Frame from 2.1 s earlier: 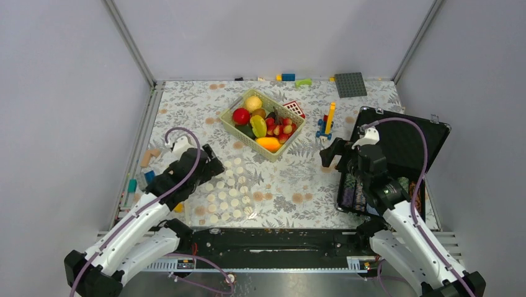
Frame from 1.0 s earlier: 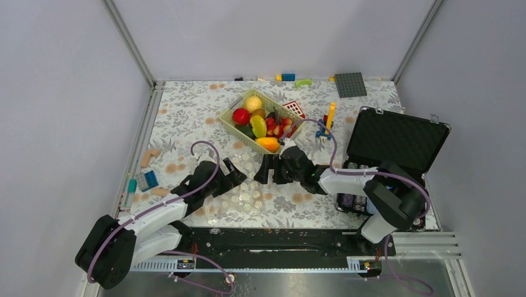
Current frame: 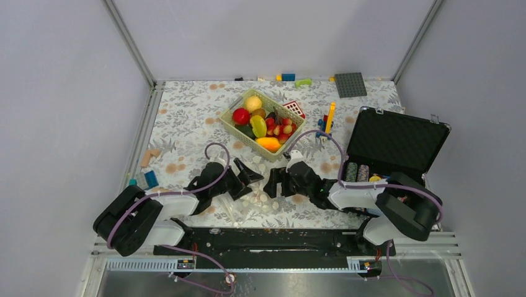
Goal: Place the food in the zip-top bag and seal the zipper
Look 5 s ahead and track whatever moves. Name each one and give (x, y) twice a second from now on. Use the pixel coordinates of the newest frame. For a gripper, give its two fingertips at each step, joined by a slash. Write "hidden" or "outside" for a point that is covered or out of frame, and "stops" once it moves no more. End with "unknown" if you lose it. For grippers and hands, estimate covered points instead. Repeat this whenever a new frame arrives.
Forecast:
clear zip-top bag with white dots: (251, 194) (257, 194) (261, 194) (261, 194) (261, 194) (261, 194) (261, 194) (260, 193) (254, 189) (215, 160) (188, 175)
robot's left gripper: (252, 189)/(263, 177) (256, 191)/(266, 178) (258, 194)/(270, 183) (222, 188)/(239, 179) (213, 208)/(230, 198) (222, 203)/(232, 196) (225, 201)/(233, 197) (230, 199)/(235, 196) (234, 198)/(235, 198) (200, 173)/(200, 173) (192, 165)/(192, 165)
robot's right gripper: (264, 188)/(281, 184) (260, 189)/(264, 188) (272, 189)/(272, 189) (278, 187)/(278, 187) (277, 187)/(277, 187) (278, 187)/(278, 187) (277, 187)/(277, 187) (277, 187)/(277, 187) (271, 187)/(278, 188) (261, 173)/(278, 164) (249, 173)/(264, 164)

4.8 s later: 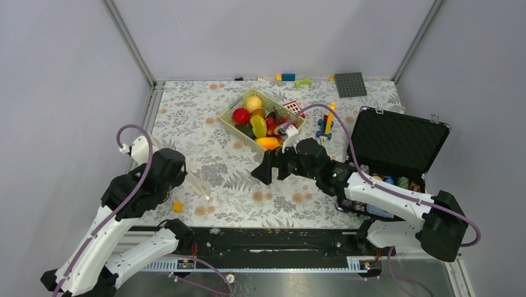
clear zip-top bag with white dots: (178, 176) (207, 173) (219, 173) (221, 175) (220, 177) (227, 176) (222, 176) stops
robot's left gripper: (179, 169)/(179, 168) (229, 162)/(230, 162) (240, 164)/(240, 164) (236, 171)/(237, 171) (200, 158)/(200, 158) (201, 162)/(202, 162) (211, 160)/(211, 160) stops
robot's right gripper: (252, 173)/(268, 163) (243, 174)/(258, 166) (244, 169)/(263, 165) (238, 162)/(249, 160) (248, 167)/(249, 167) (254, 163)/(256, 162) (239, 161)/(256, 149) (258, 130)/(279, 124) (253, 121)/(274, 114) (248, 118)/(267, 112) (250, 124)/(268, 118)

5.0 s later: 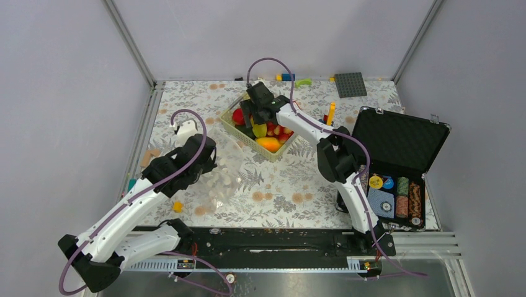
yellow star fruit: (259, 127) (259, 128) (263, 126) (254, 117) (232, 136) (220, 161) (205, 179) stops
robot's right gripper: (250, 124)/(268, 118) (252, 124)/(263, 121) (256, 119)/(268, 116) (247, 108)/(258, 104) (225, 132)/(234, 126) (218, 152)/(230, 144) (216, 157)/(232, 145) (242, 140)/(263, 132) (263, 126)/(285, 119) (272, 128)/(293, 121) (274, 132)/(291, 126)

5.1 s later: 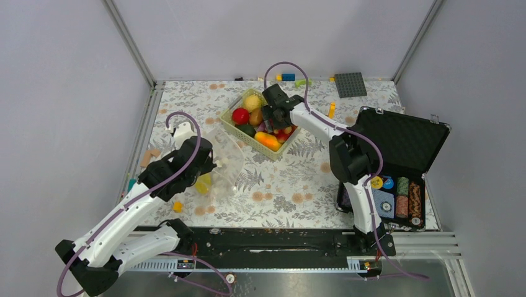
clear zip-top bag with white dots: (219, 170) (219, 170) (218, 170) (218, 169) (218, 169) (218, 169) (218, 169) (216, 170) (214, 171) (208, 184) (210, 187)
yellow star fruit: (203, 183) (203, 183) (203, 183) (203, 183) (203, 183) (203, 183) (203, 183) (204, 182) (205, 180) (193, 197) (202, 202)
bunch of red lychees: (280, 129) (280, 130) (277, 125) (272, 119) (264, 118) (250, 130) (235, 142) (231, 154) (229, 165) (233, 166) (233, 169)
robot's left gripper: (209, 159)/(210, 159) (209, 159)/(210, 159) (208, 159)/(209, 158) (208, 158)/(209, 158) (209, 159)/(210, 159) (210, 159)/(211, 158) (211, 158)/(211, 158) (211, 158)/(211, 158) (215, 159)/(216, 159) (223, 162)/(223, 162) (234, 162)/(234, 162)
robot's right gripper: (273, 130)/(290, 125) (273, 131)/(287, 127) (278, 125)/(286, 123) (277, 118)/(285, 117) (268, 111)/(276, 110) (255, 122)/(259, 121) (241, 136)/(242, 136) (237, 150)/(237, 151) (230, 160)/(231, 160) (235, 157)/(240, 156) (229, 154)/(235, 152)

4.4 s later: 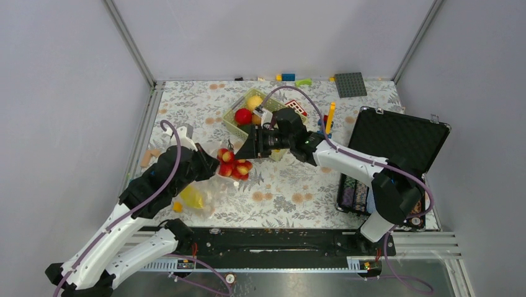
clear zip-top bag with white dots: (207, 183) (209, 186) (211, 190) (213, 193) (226, 171) (233, 156) (229, 168) (224, 182) (220, 193) (215, 202) (242, 181)
yellow star fruit: (191, 196) (200, 201) (209, 206) (215, 211) hidden hidden (224, 191) (224, 197) (222, 208) (221, 216) (243, 197)
bunch of red lychees: (233, 165) (233, 168) (233, 171) (232, 181) (235, 178) (239, 164) (239, 160) (237, 166) (234, 176) (231, 185) (252, 169)
robot's left gripper: (219, 161)/(220, 161) (232, 162)/(232, 162) (235, 165)/(235, 165) (230, 168)/(230, 167) (231, 163)/(232, 163) (242, 167)/(242, 167) (248, 174)/(248, 174) (239, 175)/(239, 175) (234, 183)/(234, 183) (237, 178)/(238, 178) (254, 154)/(255, 154)
robot's right gripper: (235, 157)/(240, 157) (231, 156)/(236, 155) (227, 160)/(234, 158) (229, 178)/(233, 172) (226, 179)/(229, 172) (237, 165)/(243, 160) (236, 150)/(243, 147) (226, 166)/(232, 162) (226, 181)/(228, 174) (226, 173)/(232, 169) (261, 158)/(270, 156)

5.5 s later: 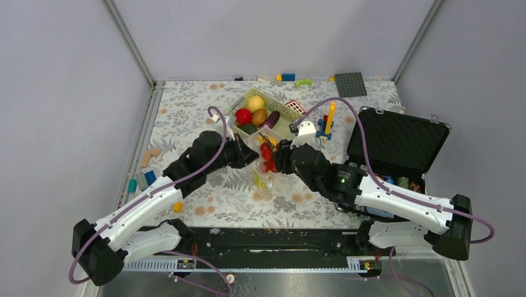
clear zip-top bag with white dots: (263, 164) (259, 168) (253, 172) (242, 173) (231, 175) (229, 193) (227, 213) (224, 209) (219, 186) (255, 161) (244, 171)
yellow star fruit: (260, 182) (258, 184) (255, 186) (239, 188) (224, 190) (228, 208) (233, 227) (226, 224) (203, 192) (256, 171) (239, 187)
bunch of red lychees: (269, 157) (263, 155) (256, 154) (250, 162) (245, 168) (242, 176) (238, 186) (241, 196) (241, 205) (254, 185) (265, 171)
robot's left gripper: (258, 154)/(259, 154) (259, 155)/(259, 155) (256, 160)/(256, 160) (250, 160)/(250, 160) (242, 165)/(242, 165) (251, 176)/(251, 176) (252, 181)/(252, 181) (250, 184)/(250, 184) (254, 167)/(254, 167) (253, 165)/(253, 165) (251, 169)/(251, 169)
robot's right gripper: (273, 154)/(283, 151) (268, 144)/(277, 141) (251, 146)/(260, 144) (252, 157)/(260, 154) (239, 165)/(246, 162) (239, 166)/(245, 164) (231, 175)/(235, 173) (245, 189)/(248, 183) (243, 209)/(243, 202) (255, 182)/(260, 176) (264, 167)/(271, 161)

